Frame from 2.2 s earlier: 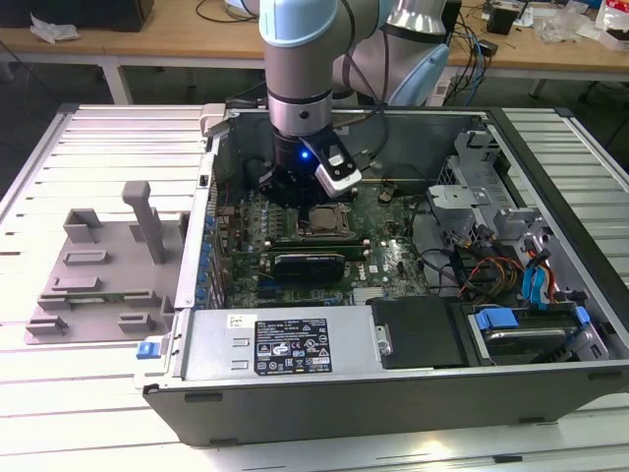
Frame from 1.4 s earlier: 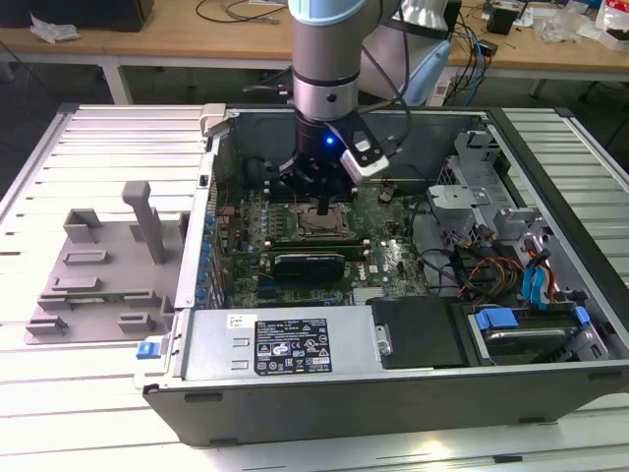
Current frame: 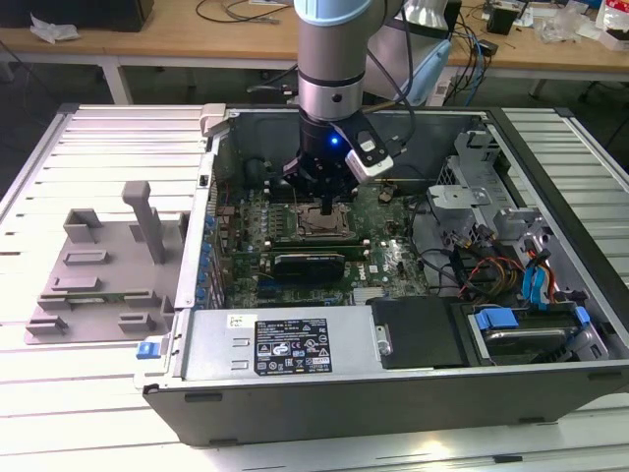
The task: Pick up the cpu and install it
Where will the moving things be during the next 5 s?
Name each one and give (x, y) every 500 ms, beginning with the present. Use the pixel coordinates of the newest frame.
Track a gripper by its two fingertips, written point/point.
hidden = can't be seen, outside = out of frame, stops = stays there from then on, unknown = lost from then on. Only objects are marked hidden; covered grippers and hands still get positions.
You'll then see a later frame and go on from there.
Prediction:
gripper: (327, 213)/(326, 213) (325, 213)/(324, 213) (314, 213)/(314, 213) (315, 206)/(315, 206) (315, 198)/(315, 198) (306, 198)/(305, 198) (293, 198)/(293, 198) (291, 196)/(291, 196) (287, 188)/(287, 188) (285, 180)/(284, 180) (289, 180)/(289, 180)

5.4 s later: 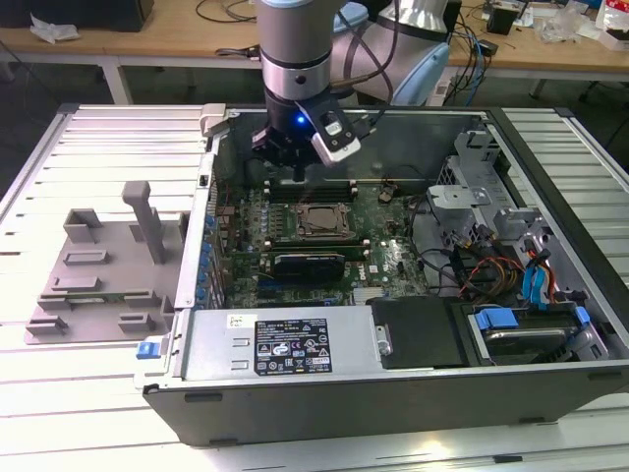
thin metal CPU socket lever: (304, 191) (307, 192) (310, 193) (313, 194) stops
gripper: (300, 180)/(300, 180) (304, 180)/(304, 180) (307, 183)/(306, 183) (308, 184)/(308, 184) (309, 185)/(308, 185) (310, 186)/(310, 186) (311, 188)/(311, 188) (313, 190)/(313, 190) stops

